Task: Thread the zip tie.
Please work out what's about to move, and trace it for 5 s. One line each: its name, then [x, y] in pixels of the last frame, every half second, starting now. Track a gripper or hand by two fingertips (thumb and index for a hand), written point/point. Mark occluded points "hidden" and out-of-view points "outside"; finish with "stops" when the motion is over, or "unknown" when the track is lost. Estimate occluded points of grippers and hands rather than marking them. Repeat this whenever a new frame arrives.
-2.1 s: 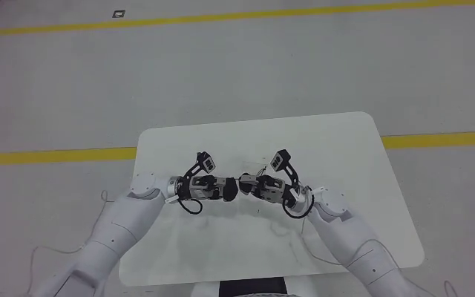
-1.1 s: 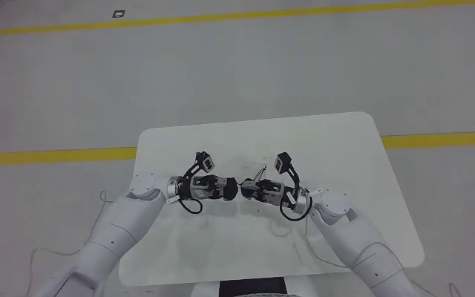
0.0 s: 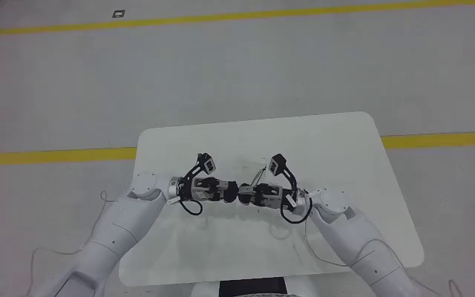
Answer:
black zip tie: [228, 185] [228, 186] [229, 186] [229, 186] [227, 185] [225, 181] [223, 177] [220, 173] [217, 171] [204, 169] [200, 165]
robot's left gripper: [238, 191]/[237, 186] [239, 190]/[238, 189] [239, 190]/[238, 189] [239, 190]/[239, 189] [237, 189]/[237, 189] [236, 188]/[236, 187] [234, 180]/[234, 180] [229, 176]/[229, 176] [226, 173]/[226, 173] [213, 171]/[213, 171] [209, 167]/[208, 166]
robot's right gripper: [237, 191]/[237, 191] [238, 189]/[238, 189] [239, 188]/[239, 188] [239, 188]/[239, 188] [243, 182]/[241, 189] [260, 170]/[251, 195] stops

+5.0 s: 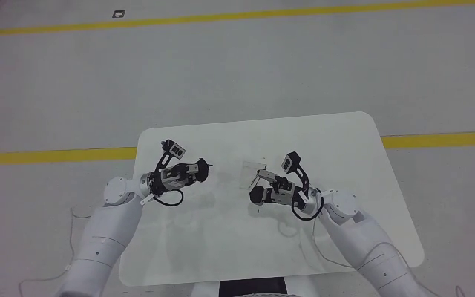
robot's right gripper: [260, 170]/[251, 195] [260, 170]/[251, 195] [259, 170]/[251, 195] [252, 167]/[268, 188] [250, 165]/[268, 183] [245, 161]/[270, 173] [245, 163]/[277, 170] [242, 167]/[276, 170] [233, 173]/[269, 171] [228, 178]/[264, 179] [228, 180]/[264, 180]

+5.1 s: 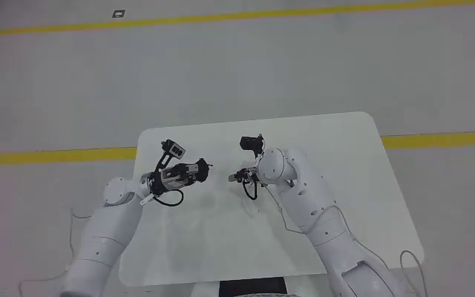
black zip tie: [256, 177] [256, 177] [256, 177] [256, 177] [255, 177] [249, 172] [248, 171] stops
robot's right gripper: [228, 179]/[264, 180] [232, 175]/[267, 177] [236, 177]/[270, 178] [243, 177]/[265, 178] [247, 175]/[264, 176] [248, 176]/[263, 177] [248, 177]/[262, 178] [248, 178]/[261, 179] [252, 178]/[260, 179] [253, 177]/[260, 178] [253, 174]/[261, 174]

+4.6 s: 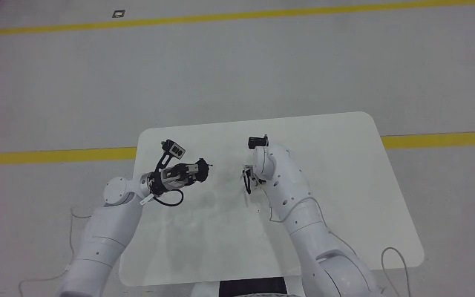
black zip tie: [246, 171] [245, 171] [243, 171] [243, 171] [243, 172] [243, 171] [243, 170] [245, 173] [243, 170] [243, 158] [243, 149]
robot's right gripper: [253, 177]/[260, 178] [253, 174]/[261, 174] [253, 176]/[261, 176] [253, 177]/[260, 177] [257, 176]/[257, 176] [257, 175]/[258, 175] [253, 176]/[253, 176] [245, 172]/[245, 172] [242, 169]/[242, 169] [242, 164]/[242, 164] [242, 147]/[242, 147]

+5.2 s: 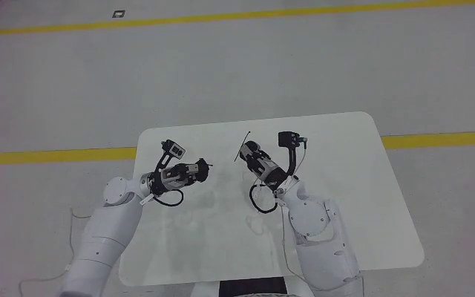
black zip tie: [242, 146] [237, 148] [235, 149] [237, 148] [232, 152] [226, 153] stops
robot's left gripper: [209, 167]/[208, 166] [209, 167]/[208, 166] [209, 167]/[208, 166] [209, 167]/[208, 166] [209, 167]/[208, 166] [209, 167]/[208, 166] [209, 167]/[208, 166] [211, 164]/[210, 164] [211, 162]/[210, 162] [212, 162]/[212, 162] [215, 159]/[215, 159]
robot's right gripper: [241, 146]/[241, 146] [236, 148]/[236, 148] [235, 149]/[235, 149] [236, 148]/[236, 148] [231, 154]/[231, 154] [225, 155]/[226, 154] stops

